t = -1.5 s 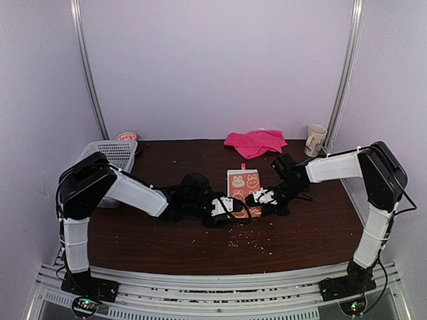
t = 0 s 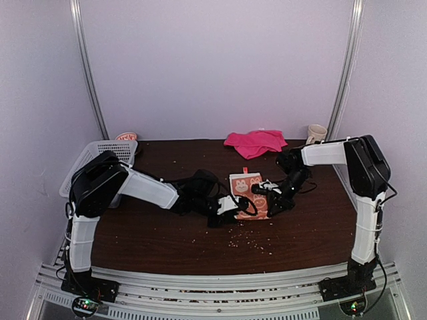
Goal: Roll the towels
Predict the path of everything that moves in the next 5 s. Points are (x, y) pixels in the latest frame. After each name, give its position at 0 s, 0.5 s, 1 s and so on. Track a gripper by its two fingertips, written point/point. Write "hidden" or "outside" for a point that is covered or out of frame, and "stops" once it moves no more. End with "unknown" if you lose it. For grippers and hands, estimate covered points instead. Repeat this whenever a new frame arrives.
robot's left gripper: (237, 216)/(237, 222) (237, 215)/(238, 223) (238, 216)/(238, 218) (236, 211)/(236, 212) (237, 213)/(237, 213) (240, 221)/(241, 222) (240, 219)/(240, 219) stops
robot's right gripper: (269, 216)/(268, 215) (268, 215)/(268, 214) (268, 214)/(268, 213) (267, 212)/(267, 210) (268, 212)/(268, 211) (273, 219)/(273, 219) (272, 219)/(272, 218) (271, 218)/(271, 218) (270, 216)/(271, 214) (273, 205)/(274, 202) (263, 214)/(263, 213)

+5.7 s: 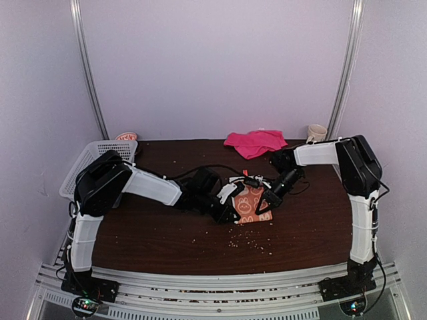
robot's left gripper: (237, 217)/(239, 219) (232, 208)/(239, 215) (238, 200)/(244, 206) (235, 208)/(237, 211) (229, 204)/(236, 212) (221, 197)/(226, 215) (237, 216)/(235, 231) (242, 213)/(239, 225) (242, 211)/(240, 219) (241, 215)/(241, 216) (245, 220)/(245, 221)
robot's right gripper: (257, 213)/(257, 213) (257, 215)/(257, 215) (257, 215)/(257, 215) (257, 215)/(257, 215) (258, 216)/(258, 216) (258, 217)/(258, 217) (256, 215)/(256, 214) (255, 214)/(255, 213) (255, 214)/(255, 213) (256, 213)/(256, 212) (280, 197)/(281, 185)

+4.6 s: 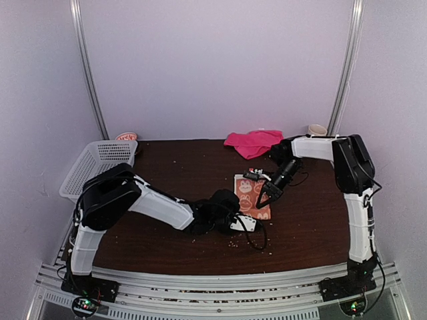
orange bunny-print towel: (252, 197) (257, 201) (258, 201) (258, 201) (258, 201) (258, 201) (258, 201) (258, 201) (257, 201) (257, 198) (260, 203)
robot's left gripper: (241, 216)/(241, 217) (246, 221)/(246, 222) (247, 221)/(247, 222) (247, 222)/(247, 223) (247, 222)/(247, 223) (247, 222)/(247, 223) (247, 222)/(247, 223) (247, 221)/(247, 224) (238, 208)/(239, 221) (236, 204)/(237, 218) (241, 216)/(240, 228)
robot's right gripper: (259, 207)/(259, 206) (286, 211)/(286, 190) (286, 228)/(282, 200) (269, 231)/(265, 212) (266, 222)/(264, 211) (266, 223)/(265, 212) (264, 223)/(262, 212) (264, 221)/(264, 218) (264, 220)/(263, 218) (265, 215)/(265, 213) (267, 220)/(266, 219)

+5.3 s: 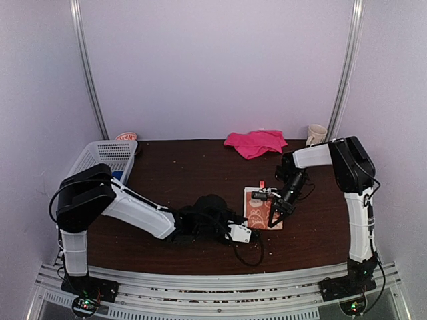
orange bunny-print towel: (262, 209) (263, 210) (263, 210) (264, 211) (264, 211) (264, 212) (265, 213) (265, 217) (265, 220) stops
robot's left gripper: (246, 219)/(244, 229) (249, 230)/(247, 238) (251, 226)/(249, 232) (250, 230)/(250, 230) (249, 232)/(249, 232) (252, 230)/(252, 230) (253, 230)/(253, 230) (248, 223)/(246, 245) (252, 232)/(249, 247) (254, 231)/(251, 240) (253, 235)/(253, 236)
robot's right gripper: (270, 227)/(270, 226) (271, 228)/(270, 228) (271, 230)/(271, 229) (271, 231)/(270, 230) (277, 223)/(275, 218) (275, 226)/(273, 220) (269, 229)/(268, 227) (269, 235)/(269, 235) (268, 240)/(268, 240) stops

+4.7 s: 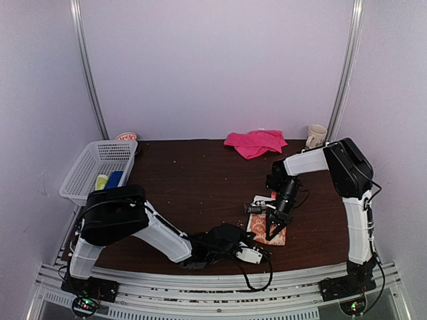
orange bunny-print towel: (268, 222) (269, 221) (274, 221) (276, 222) (281, 220) (283, 219) (283, 219) (283, 218) (283, 216) stops
robot's left gripper: (253, 235)/(253, 236) (253, 237)/(253, 238) (262, 238)/(262, 239) (262, 240)/(262, 241) (271, 239)/(271, 240) (273, 237)/(273, 238) (273, 237)/(273, 238) (272, 231)/(275, 242) (251, 210)/(258, 235) (256, 201)/(259, 227) (263, 216)/(260, 237)
robot's right gripper: (269, 240)/(268, 239) (273, 225)/(270, 220) (296, 224)/(294, 205) (302, 232)/(301, 202) (299, 247)/(293, 222) (292, 246)/(287, 227) (290, 239)/(288, 228) (289, 236)/(289, 235) (289, 234)/(289, 232) (289, 231)/(289, 229) (292, 229)/(291, 228)

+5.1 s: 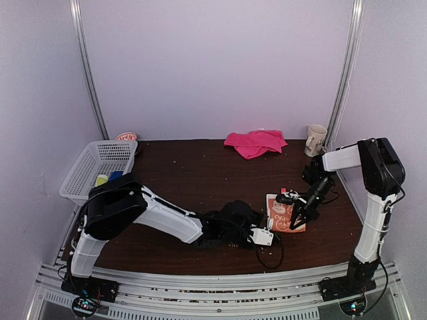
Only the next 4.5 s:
orange bunny-print towel: (286, 214) (286, 213) (287, 213) (275, 210) (264, 214) (263, 215) (263, 212) (264, 212) (264, 211) (260, 211)
robot's left gripper: (266, 217)/(262, 237) (276, 215)/(271, 233) (274, 223)/(272, 227) (263, 226)/(263, 227) (252, 231)/(252, 233) (251, 232)/(251, 234) (252, 227)/(253, 229) (253, 228)/(253, 229) (253, 227)/(253, 229) (244, 219)/(248, 237)
robot's right gripper: (292, 228)/(291, 228) (291, 228)/(291, 227) (291, 228)/(291, 227) (286, 224)/(280, 218) (294, 210)/(294, 190) (298, 230)/(295, 203) (289, 239)/(285, 214) (272, 230)/(269, 211) (269, 224)/(267, 217) (267, 224)/(266, 221)

